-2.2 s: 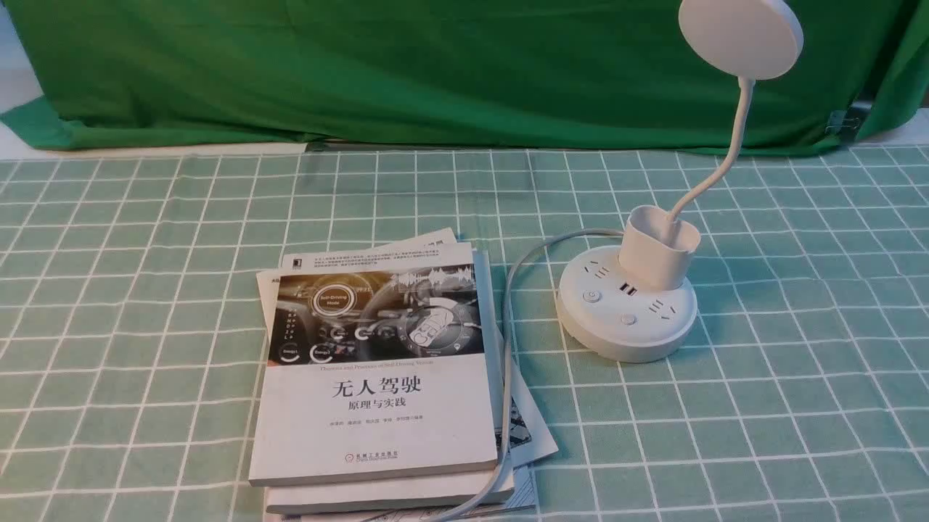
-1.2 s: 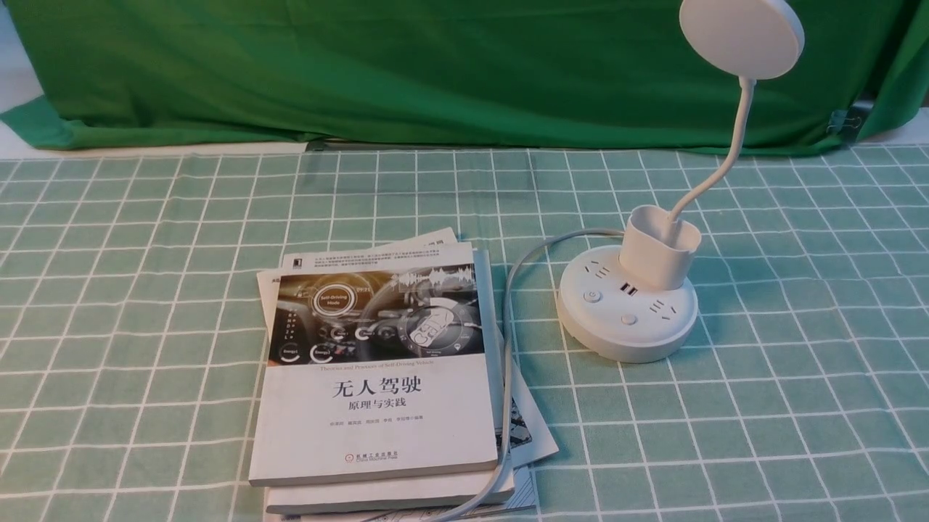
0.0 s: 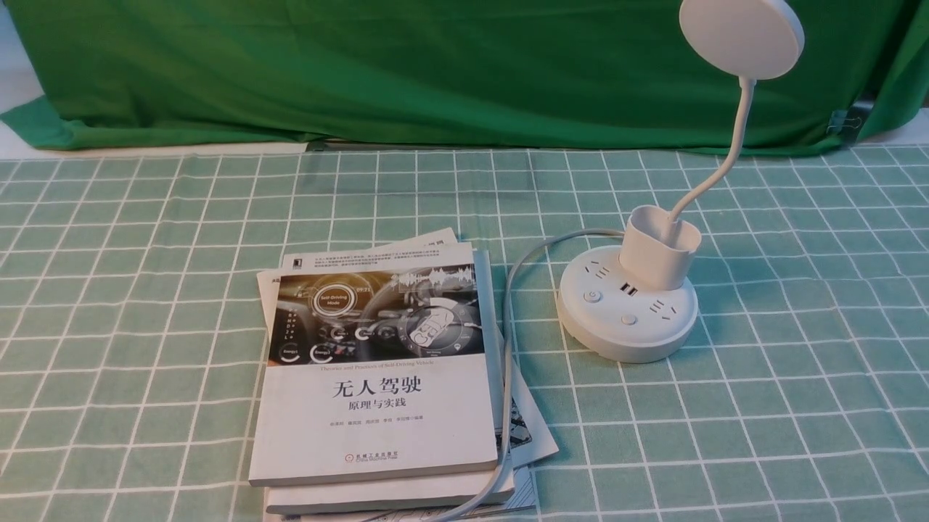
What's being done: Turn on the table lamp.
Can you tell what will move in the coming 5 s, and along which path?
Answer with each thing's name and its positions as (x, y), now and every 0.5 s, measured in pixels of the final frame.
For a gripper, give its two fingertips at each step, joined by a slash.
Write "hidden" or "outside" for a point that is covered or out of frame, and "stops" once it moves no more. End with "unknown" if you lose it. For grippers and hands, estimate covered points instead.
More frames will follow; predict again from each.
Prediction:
robot's right gripper: outside outside outside (928, 273)/outside (751, 243)/(754, 241) (699, 298)/(702, 297) (668, 302)/(671, 302) (629, 298)/(631, 298) (628, 300)/(630, 299) (629, 298)/(632, 297) (628, 310)/(631, 310)

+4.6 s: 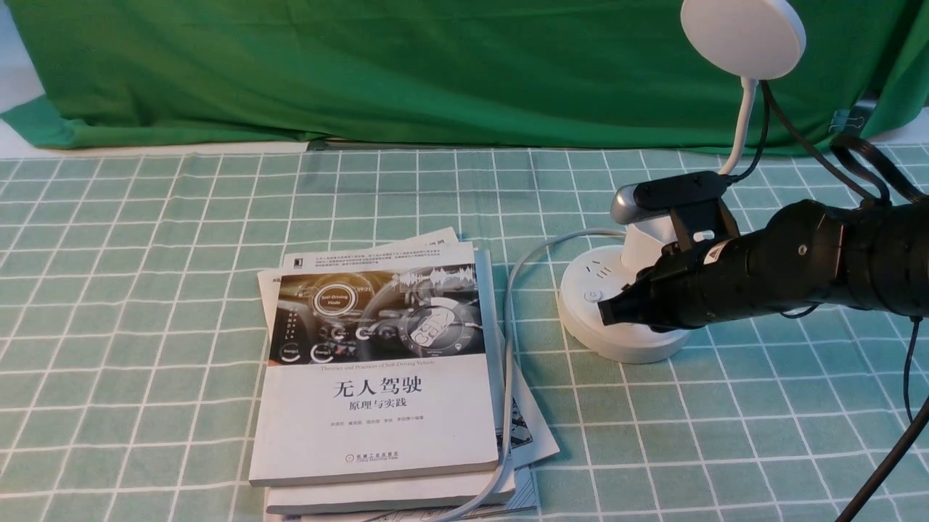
robot's right gripper: (629, 303)/(631, 303) (627, 313)/(630, 312) (635, 316)/(637, 315) (747, 336)/(751, 336) outside outside outside outside outside stops

